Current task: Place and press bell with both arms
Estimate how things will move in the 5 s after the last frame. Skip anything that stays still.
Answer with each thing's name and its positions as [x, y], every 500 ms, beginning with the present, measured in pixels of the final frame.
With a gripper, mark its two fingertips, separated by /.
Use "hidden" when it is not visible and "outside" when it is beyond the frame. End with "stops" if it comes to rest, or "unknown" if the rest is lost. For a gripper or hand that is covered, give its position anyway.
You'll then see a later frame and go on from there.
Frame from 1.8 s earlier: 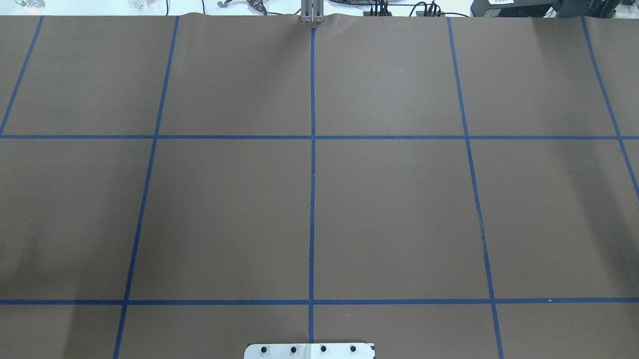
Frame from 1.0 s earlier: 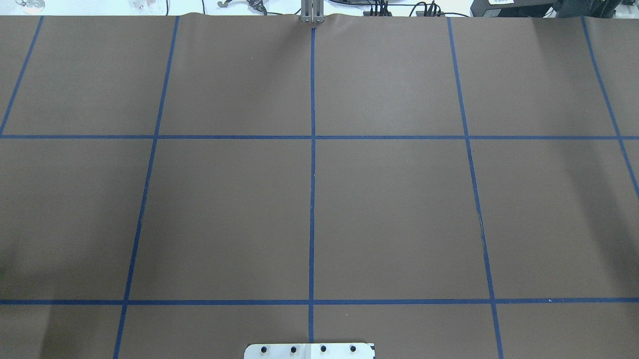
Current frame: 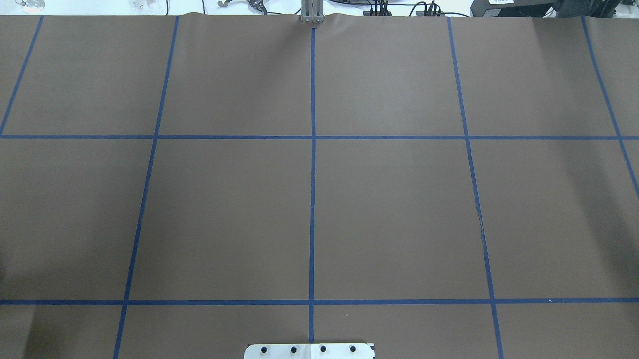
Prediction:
blue bell with cream button: hidden hidden hidden hidden hidden [138, 90] [199, 92] [264, 107] [295, 124] [303, 135] [311, 145]
robot's left gripper: outside outside outside outside outside [63, 93]/[92, 84] [189, 84]/[215, 81] [259, 98]/[284, 98] [287, 117]/[310, 117] [296, 129]/[319, 129] [301, 134]/[325, 135]

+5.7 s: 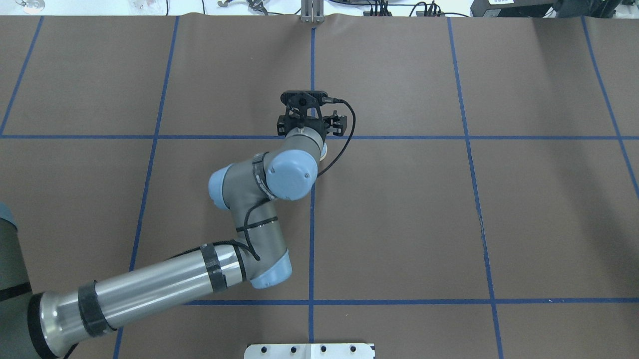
robot's left gripper: [297, 114]/[332, 115] [233, 73]/[267, 76] [140, 68]/[175, 75] [70, 85]/[107, 94] [35, 94]/[73, 105] stops
robot's right gripper: outside [570, 74]/[608, 75] [441, 63]/[482, 67] [342, 68]/[373, 73] [310, 93]/[313, 93] [310, 115]/[310, 115] [315, 128]/[315, 128] [319, 135]/[319, 135] [318, 138]/[318, 138] [316, 141]/[316, 141] [318, 143]/[318, 143]

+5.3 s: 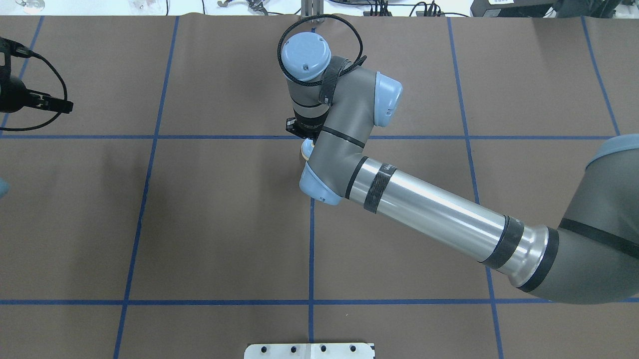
robot's left gripper: [32, 96]/[70, 107] [31, 96]/[69, 107] [12, 103]/[50, 115] outside outside outside outside stops
robot's right gripper: [317, 142]/[317, 142] [313, 118]/[321, 119] [391, 95]/[426, 93] [536, 96]/[577, 83] [633, 127]/outside outside outside outside stops

